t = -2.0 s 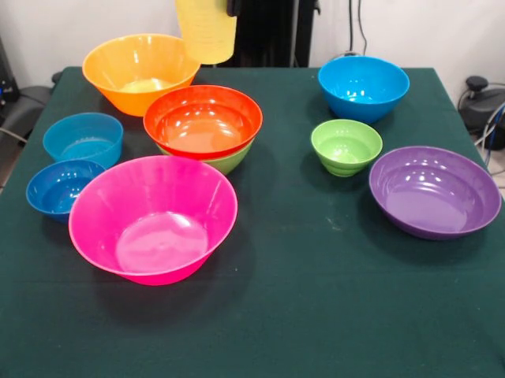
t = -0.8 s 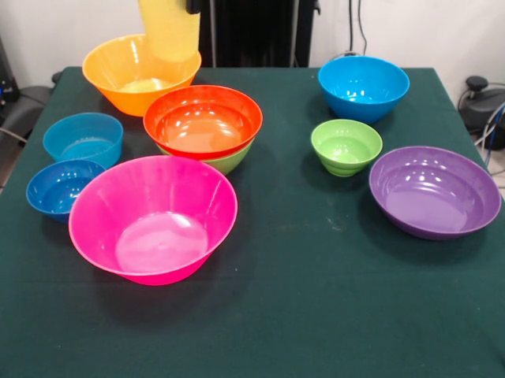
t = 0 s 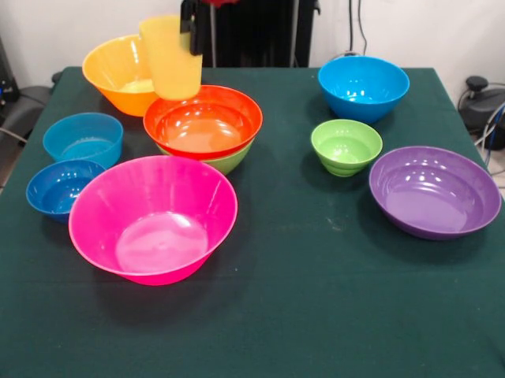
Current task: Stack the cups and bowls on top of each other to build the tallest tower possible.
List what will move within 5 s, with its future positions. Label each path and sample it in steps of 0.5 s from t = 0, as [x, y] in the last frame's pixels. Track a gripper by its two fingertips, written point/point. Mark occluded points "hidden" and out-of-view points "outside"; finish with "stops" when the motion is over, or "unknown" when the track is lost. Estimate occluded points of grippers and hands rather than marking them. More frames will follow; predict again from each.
yellow plastic cup: [172, 57] [178, 91] [188, 85] [194, 83] [197, 87] [198, 95] [196, 105] [193, 107] [186, 105] [195, 105] [203, 104]
gripper: [191, 52]/[191, 52] [195, 85]/[195, 85] [207, 85]/[207, 85] [212, 81]/[212, 81] [216, 86]/[216, 86] [220, 93]/[220, 93] [217, 103]/[217, 103] [213, 105]/[213, 105] [205, 104]/[205, 104] [212, 103]/[212, 103] [222, 103]/[222, 103]

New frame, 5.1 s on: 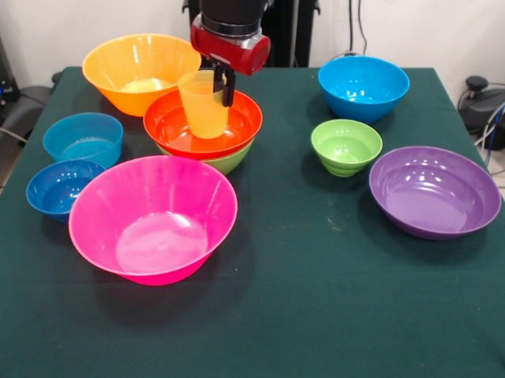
yellow plastic cup: [204, 104] [209, 104] [214, 107] stops
gripper: [223, 103]/[223, 103] [228, 103]/[228, 103] [243, 105]/[221, 94] [246, 97]/[223, 86] [239, 82]/[215, 70] [247, 69]/[222, 57] [273, 82]/[249, 71] [310, 101]/[287, 89] [321, 123]/[301, 109] [311, 140]/[292, 126] [311, 148]/[291, 133]

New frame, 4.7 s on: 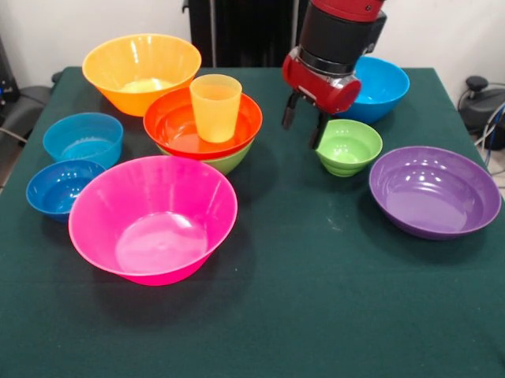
gripper: [310, 145]/[290, 130] [312, 148]/[293, 133] [320, 151]/[301, 136] [355, 152]/[335, 137] [361, 154]/[344, 139] [346, 163]/[330, 147] [335, 171]/[320, 155] [339, 175]/[324, 159] [342, 166]/[327, 150] [339, 165]/[324, 150] [335, 165]/[320, 149]

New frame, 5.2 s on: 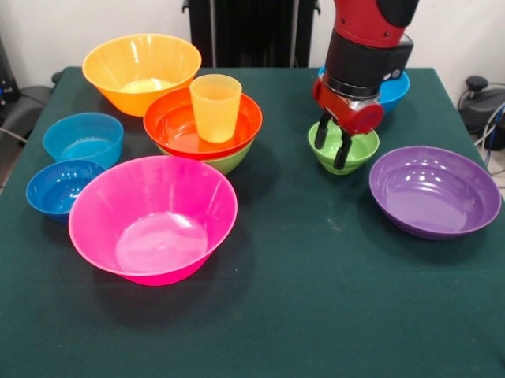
small green ribbed bowl: [343, 145] [343, 145] [343, 145] [343, 145] [343, 144] [342, 142] [340, 140] [339, 140] [334, 140] [320, 140] [327, 139]
gripper: [335, 165]/[321, 149] [340, 164]/[326, 149] [350, 162]/[335, 147] [352, 162]/[336, 147] [347, 162]/[332, 147] [341, 166]/[326, 150] [338, 172]/[324, 157] [339, 175]/[325, 160] [338, 171]/[331, 164] [336, 163]/[335, 163] [342, 159]/[342, 159]

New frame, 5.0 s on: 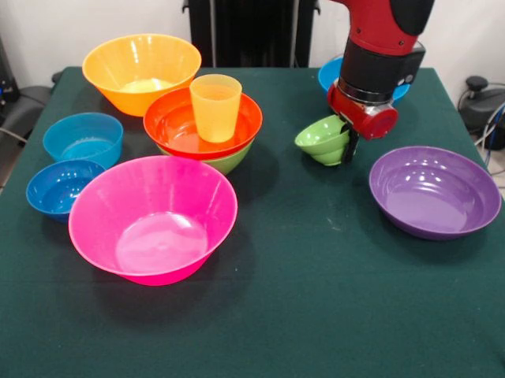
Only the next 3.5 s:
small green ribbed bowl: [327, 139] [328, 106] [306, 50] [284, 16] [249, 10] [204, 7] [200, 20] [206, 41]
gripper: [342, 159]/[342, 159] [344, 129]/[344, 129] [322, 68]/[322, 68] [301, 34]/[301, 34] [268, 32]/[268, 32] [220, 30]/[220, 30] [215, 42]/[215, 42] [222, 62]/[222, 62]

